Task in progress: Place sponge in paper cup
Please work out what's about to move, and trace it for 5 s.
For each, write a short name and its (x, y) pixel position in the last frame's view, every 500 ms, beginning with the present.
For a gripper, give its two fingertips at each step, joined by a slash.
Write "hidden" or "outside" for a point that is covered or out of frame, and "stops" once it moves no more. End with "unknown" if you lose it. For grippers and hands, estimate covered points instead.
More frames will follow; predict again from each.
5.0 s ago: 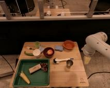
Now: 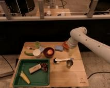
robot's right gripper: (69, 55)/(66, 45) (68, 54)/(65, 44) (67, 54)/(64, 44) (66, 53)/(63, 43) (65, 53)/(62, 43) (64, 53)/(62, 43) (64, 52)/(61, 43) (63, 52)/(61, 43) (62, 51)/(60, 42) stops

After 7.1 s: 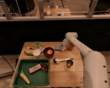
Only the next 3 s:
robot's right gripper: (62, 51)/(61, 45) (61, 52)/(60, 43) (59, 51)/(58, 43) (59, 51)/(58, 44) (59, 52)/(59, 44) (59, 51)/(59, 46) (59, 49)/(59, 48)

